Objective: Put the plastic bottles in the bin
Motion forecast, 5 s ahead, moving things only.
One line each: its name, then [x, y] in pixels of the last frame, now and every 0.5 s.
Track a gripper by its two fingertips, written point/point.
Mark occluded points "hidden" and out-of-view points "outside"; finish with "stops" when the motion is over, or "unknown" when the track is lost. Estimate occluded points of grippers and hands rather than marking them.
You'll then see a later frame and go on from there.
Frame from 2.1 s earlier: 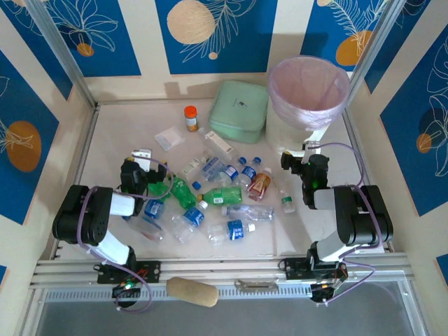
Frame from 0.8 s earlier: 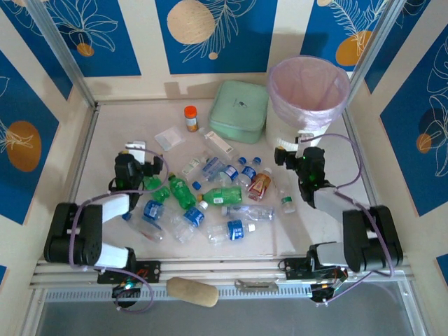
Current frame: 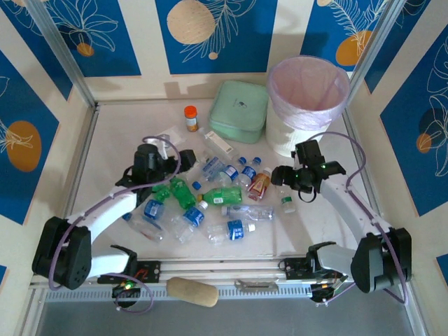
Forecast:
clear bottle with green label: [283, 192] [283, 191] [283, 189] [283, 188] [290, 142] [296, 97] [309, 71] [305, 78] hidden hidden hidden
robot's left gripper: [174, 157]/[192, 153] [192, 156]/[211, 153] [190, 158]/[210, 154] [188, 157]/[208, 152] [177, 159]/[195, 150] [177, 157]/[196, 151] [174, 164]/[194, 159] [172, 166]/[192, 161] [172, 166]/[192, 161] [179, 163]/[199, 163] [199, 184]/[217, 194]
robot's right gripper: [277, 179]/[296, 184] [276, 185]/[294, 188] [274, 182]/[291, 183] [275, 175]/[289, 175] [256, 152]/[268, 150] [290, 79]/[302, 83] [310, 55]/[322, 60] [300, 70]/[312, 76] [297, 61]/[316, 69] [270, 96]/[294, 99] [260, 156]/[282, 164]

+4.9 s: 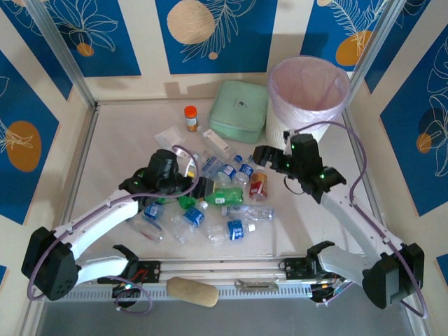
blue-label bottle with white cap: [230, 231] [230, 231] [230, 232] [230, 232] [230, 231] [229, 210] [227, 162] [237, 157] [239, 158] [255, 161] [279, 101]
robot's left gripper: [194, 176]/[213, 184] [213, 211]/[227, 231] [217, 218]/[226, 242] [219, 218]/[227, 241] [222, 222]/[226, 236] [220, 203]/[226, 216] [221, 165]/[231, 170] [236, 164]/[243, 167] [237, 167]/[245, 170] [211, 157]/[226, 160] [176, 162]/[197, 158]
robot's right gripper: [258, 152]/[280, 158] [263, 158]/[282, 170] [264, 158]/[283, 170] [264, 159]/[283, 171] [266, 161]/[284, 174] [269, 159]/[287, 172] [249, 150]/[265, 159] [238, 149]/[253, 153] [238, 150]/[247, 152] [254, 147]/[265, 151] [275, 93]/[288, 96]

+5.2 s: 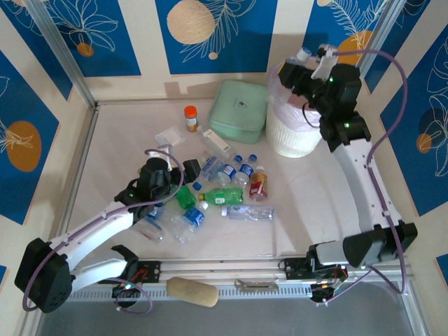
blue-label bottle with white cap: [189, 222] [189, 222] [189, 222] [189, 222] [189, 222] [189, 222] [189, 222] [191, 222] [195, 222] [201, 203] [219, 177]
robot's left gripper: [174, 166]/[195, 162] [169, 167]/[191, 163] [168, 168]/[191, 164] [170, 168]/[192, 164] [172, 179]/[195, 181] [172, 206]/[195, 211] [170, 221]/[193, 228] [178, 224]/[200, 232] [186, 227]/[197, 232] [195, 210]/[205, 215] [216, 178]/[226, 180]
robot's right gripper: [285, 65]/[299, 68] [300, 53]/[315, 57] [294, 76]/[313, 81] [293, 62]/[320, 69] [254, 110]/[277, 113] [239, 140]/[259, 146] [238, 140]/[257, 146] [238, 139]/[258, 146] [240, 138]/[260, 146] [240, 138]/[259, 145] [229, 142]/[244, 147]

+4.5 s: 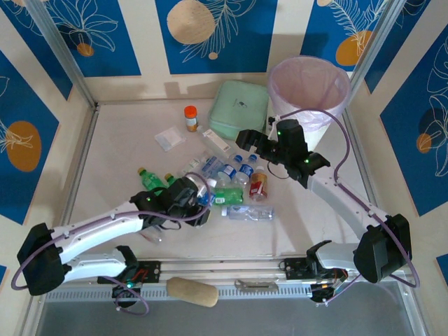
blue-label bottle with white cap: [201, 203] [219, 177] [230, 163] [231, 161] [233, 158] [256, 120] [284, 89] [311, 70] [306, 78] hidden hidden
robot's left gripper: [195, 209]/[206, 214] [216, 178]/[226, 180] [229, 168]/[238, 170] [229, 166]/[237, 169] [226, 165]/[242, 169] [189, 157]/[210, 156] [172, 163]/[195, 159] [170, 163]/[192, 160] [168, 164]/[191, 161] [168, 164]/[191, 161] [150, 168]/[168, 156]
robot's right gripper: [239, 138]/[258, 145] [228, 142]/[243, 147] [226, 148]/[238, 152] [225, 151]/[235, 153] [226, 150]/[236, 152] [248, 115]/[259, 117] [286, 70]/[300, 73] [308, 59]/[321, 65] [302, 69]/[316, 76] [298, 62]/[320, 72] [256, 90]/[281, 88]

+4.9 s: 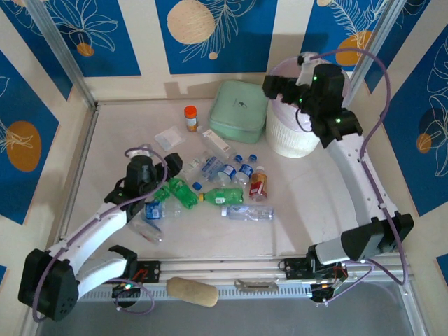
square clear bottle with white label: [217, 144] [217, 144] [217, 144] [217, 144] [216, 141] [215, 137] [214, 134] [221, 124] [272, 89] [315, 64] [317, 65]
robot's left gripper: [157, 167]/[176, 157] [139, 171]/[153, 155] [142, 172]/[157, 157] [146, 173]/[161, 159] [147, 173]/[161, 160] [148, 173]/[162, 159] [152, 173]/[165, 159] [167, 169]/[182, 159] [189, 164]/[208, 161] [195, 169]/[214, 168] [196, 171]/[215, 171]
robot's right gripper: [269, 79]/[295, 80] [220, 132]/[242, 124] [209, 144]/[227, 136] [214, 145]/[229, 136] [216, 152]/[230, 143] [218, 153]/[228, 146] [215, 144]/[225, 138] [221, 137]/[232, 132] [262, 103]/[275, 102] [310, 75]/[323, 79] [301, 86]/[313, 91]

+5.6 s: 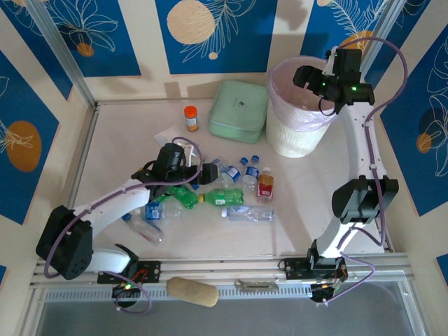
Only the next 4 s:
clear bottle with blue cap: [144, 228] [144, 228] [144, 228] [144, 228] [143, 227] [144, 217] [166, 193] [200, 164] [220, 156]
robot's left gripper: [197, 171]/[217, 171] [168, 171]/[192, 169] [134, 208]/[160, 199] [129, 233]/[153, 220] [138, 232]/[155, 220] [137, 228]/[147, 222] [148, 183]/[160, 181] [202, 153]/[210, 155] [221, 156]/[228, 159]
robot's right gripper: [299, 77]/[321, 86] [274, 103]/[298, 108] [239, 153]/[262, 154] [235, 162]/[257, 164] [234, 163]/[257, 165] [226, 156]/[249, 157] [223, 150]/[245, 152] [229, 136]/[246, 141] [218, 142]/[231, 145]

